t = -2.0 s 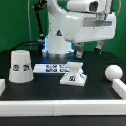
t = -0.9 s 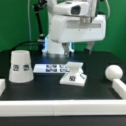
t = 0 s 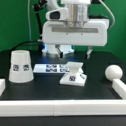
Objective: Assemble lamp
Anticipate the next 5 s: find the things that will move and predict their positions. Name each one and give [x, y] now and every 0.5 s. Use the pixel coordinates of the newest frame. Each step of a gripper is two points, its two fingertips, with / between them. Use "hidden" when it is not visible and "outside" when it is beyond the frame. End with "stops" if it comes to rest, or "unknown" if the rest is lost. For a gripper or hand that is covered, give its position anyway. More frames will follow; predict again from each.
white lamp base: [73, 75] [73, 75] [73, 75] [73, 75] [74, 75] [74, 75] [84, 82] [99, 89] [109, 92] [111, 92] [111, 92]
gripper: [63, 58]/[84, 59] [66, 59]/[86, 61] [66, 62]/[86, 63] [64, 66]/[84, 67] [67, 66]/[82, 67] [67, 66]/[82, 67] [74, 72]/[90, 72] [89, 81]/[108, 80] [103, 85]/[123, 83] [100, 85]/[125, 83] [96, 74]/[121, 73]

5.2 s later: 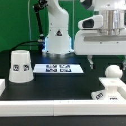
white lamp bulb: [114, 73] [114, 73] [114, 73] [114, 73] [114, 73] [114, 73] [114, 73] [114, 73] [114, 73] [113, 73] [110, 71]
gripper: [96, 69]/[120, 69] [98, 68]/[120, 68] [103, 68]/[125, 68] [103, 68]/[124, 69] [104, 67]/[125, 66] [101, 67]/[122, 68] [103, 67]/[123, 68] [104, 68]/[124, 70] [104, 72]/[124, 74] [103, 74]/[122, 76] [103, 74]/[119, 75]

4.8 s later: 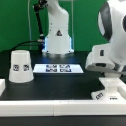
white lamp bulb: [113, 73] [107, 69] [102, 53] [102, 55] [99, 48] [99, 49] [102, 50] [111, 50] [112, 54] [114, 57] [114, 60]
gripper: [104, 74]/[120, 76] [99, 72]/[115, 72] [93, 56]/[110, 55] [90, 60]/[108, 59] [89, 51]/[107, 49] [90, 50]/[109, 49] [92, 48]/[110, 48] [101, 48]/[121, 48] [106, 52]/[125, 52] [105, 56]/[124, 55] [105, 60]/[124, 60]

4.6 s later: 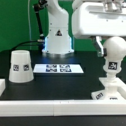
white lamp bulb: [114, 58] [114, 60] [114, 63] [114, 65] [114, 65] [114, 65] [114, 65] [114, 65] [113, 65] stops
gripper: [106, 56]/[124, 56] [105, 61]/[123, 61] [104, 62]/[122, 62] [102, 62]/[124, 62] [104, 55]/[125, 56] [104, 53]/[125, 53] [103, 59]/[124, 56] [102, 60]/[123, 56] [104, 59]/[121, 56] [103, 59]/[123, 57] [100, 58]/[123, 58]

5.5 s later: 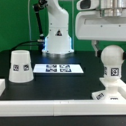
gripper: [102, 57]/[123, 59] [104, 57]/[122, 60] [103, 56]/[125, 60] [100, 57]/outside [102, 58]/outside [104, 61]/[123, 57] [109, 63]/[121, 58] [110, 63]/[117, 58] [108, 62]/[120, 59] [103, 61]/[124, 60] [101, 61]/[124, 61]

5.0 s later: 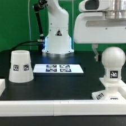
white lamp base: [112, 93] [112, 93] [112, 93] [112, 93] [112, 93] [112, 93] [112, 93] [111, 93] [110, 93] [109, 93] [109, 93]
gripper: [101, 61]/[124, 61] [103, 59]/[124, 62] [107, 59]/[123, 63] [105, 57]/[125, 62] [102, 58]/outside [101, 60]/outside [103, 61]/[122, 56] [112, 63]/[119, 57] [116, 64]/[113, 58] [114, 65]/[111, 60] [110, 65]/[114, 60]

